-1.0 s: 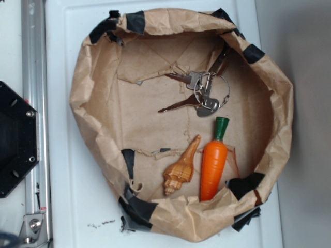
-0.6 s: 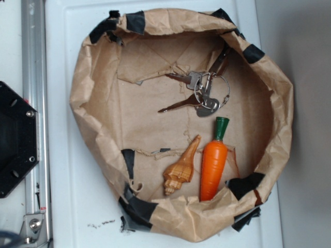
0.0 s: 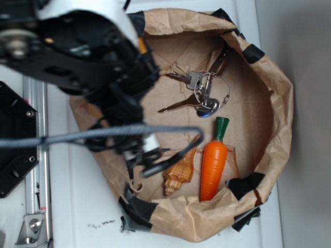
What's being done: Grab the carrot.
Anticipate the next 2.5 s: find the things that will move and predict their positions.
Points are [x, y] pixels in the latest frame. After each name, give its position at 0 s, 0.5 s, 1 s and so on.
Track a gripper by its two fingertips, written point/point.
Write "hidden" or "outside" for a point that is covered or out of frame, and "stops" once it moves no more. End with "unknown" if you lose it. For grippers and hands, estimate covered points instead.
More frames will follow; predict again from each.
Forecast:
orange toy carrot: [214, 161] [214, 162] [214, 165] [206, 161] [189, 157] [190, 127]
brown spiral seashell: [180, 169] [180, 169] [180, 169] [177, 167] [162, 163] [164, 163]
black robot gripper: [115, 116]/[145, 128] [174, 136]/[204, 147] [197, 154]/[228, 163] [195, 155]/[221, 164] [187, 136]/[207, 153] [197, 99]/[216, 120]

